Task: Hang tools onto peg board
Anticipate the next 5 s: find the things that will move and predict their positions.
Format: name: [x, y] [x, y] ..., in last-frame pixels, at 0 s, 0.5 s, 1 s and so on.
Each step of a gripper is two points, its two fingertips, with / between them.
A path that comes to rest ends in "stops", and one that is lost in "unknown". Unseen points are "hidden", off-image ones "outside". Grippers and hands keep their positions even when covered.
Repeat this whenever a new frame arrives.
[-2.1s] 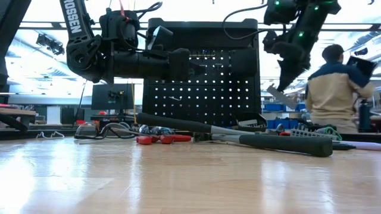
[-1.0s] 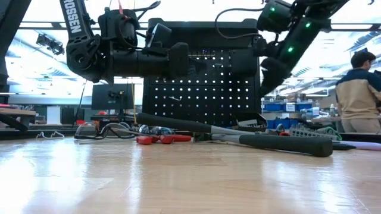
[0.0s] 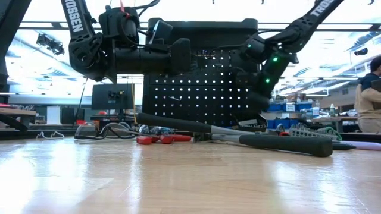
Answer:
slotted metal bracket: [252, 124] [251, 124] [251, 124] [250, 124] [248, 92] [301, 129] stops
robot's right gripper: [246, 116]/[247, 112] [243, 132]/[246, 125] [247, 128]/[247, 127] [247, 117]/[247, 116] [251, 98]/[251, 97] [293, 128]/[294, 127] [270, 111]/[274, 109] [261, 112]/[262, 107] [263, 117]/[262, 114] [265, 119]/[263, 115] [267, 121]/[264, 117]

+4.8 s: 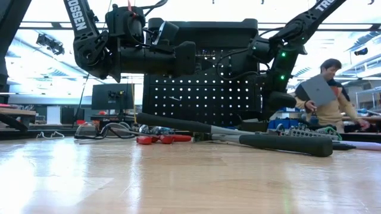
black-handled pliers: [251, 122] [251, 123] [251, 123] [251, 123] [251, 123] [256, 123] [281, 125] [302, 126] [308, 125] stops
robot's right gripper: [266, 119]/[263, 114] [264, 123]/[262, 119] [262, 121]/[260, 117] [262, 122]/[260, 118] [262, 128]/[260, 124] [261, 121]/[261, 120] [275, 101]/[275, 100] [309, 126]/[309, 125] [314, 109]/[312, 108] [255, 108]/[256, 103] [252, 122]/[251, 114]

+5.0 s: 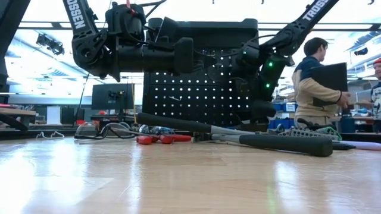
slim silver tool: hidden hidden hidden hidden hidden [248, 104] [269, 112] [288, 132] stops
robot's left gripper: [210, 62]/[217, 61] [210, 62]/[216, 61] [210, 62]/[216, 61] [210, 63]/[216, 61] [210, 64]/[216, 62] [210, 67]/[216, 66] [209, 68]/[216, 67] [209, 69]/[215, 69] [207, 66]/[214, 64] [201, 3]/outside [195, 13]/[200, 8]
robot's right gripper: [252, 122]/[251, 114] [249, 128]/[249, 120] [251, 131]/[251, 126] [250, 133]/[250, 129] [247, 119]/[249, 115] [242, 105]/[244, 102] [279, 111]/[282, 112] [286, 104]/[293, 107] [275, 96]/[283, 102] [258, 109]/[267, 112] [242, 99]/[250, 98]

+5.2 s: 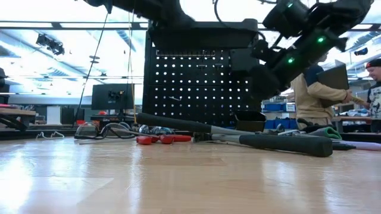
robot's left gripper: [192, 26]/[197, 23] [191, 57]/[196, 50] [195, 59]/[198, 44] outside outside outside [175, 2]/outside [179, 11]/[184, 6] [181, 7]/[187, 3] [164, 13]/[172, 14] [162, 22]/[168, 28]
robot's right gripper: [243, 104]/[249, 102] [222, 72]/[226, 77] [230, 46]/[230, 58] outside/[231, 5] outside outside outside outside [251, 11]/[252, 18] [248, 6]/[249, 13] outside/[245, 5]

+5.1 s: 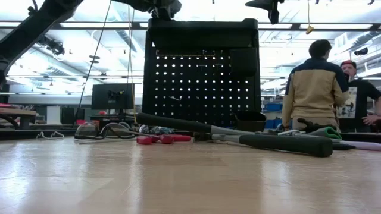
robot's left gripper: [164, 24]/[170, 30] [182, 22]/[188, 28] [190, 15]/[198, 16] [179, 19]/[186, 15] [176, 26]/[183, 24] [174, 20]/[181, 22] [172, 26]/[178, 31] [173, 29]/[180, 31] [176, 29]/[182, 24] [178, 21]/[184, 15] [181, 38]/[189, 33]
robot's right gripper: outside/[245, 3] outside outside outside outside outside stops

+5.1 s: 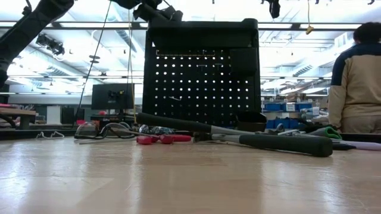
silver utility knife: hidden hidden hidden hidden hidden hidden [188, 76] [167, 115] [162, 133] stops
robot's left gripper: [182, 42]/[190, 37] [181, 48]/[186, 45] [182, 42]/[186, 39] outside outside [192, 20]/[194, 9] [182, 86]/[188, 80] [172, 115]/[178, 109] [181, 94]/[190, 80] [209, 4]/outside [198, 12]/[205, 7]
robot's right gripper: outside outside outside outside outside [252, 4]/[253, 11] [251, 1]/[251, 9] outside/[248, 3] stops

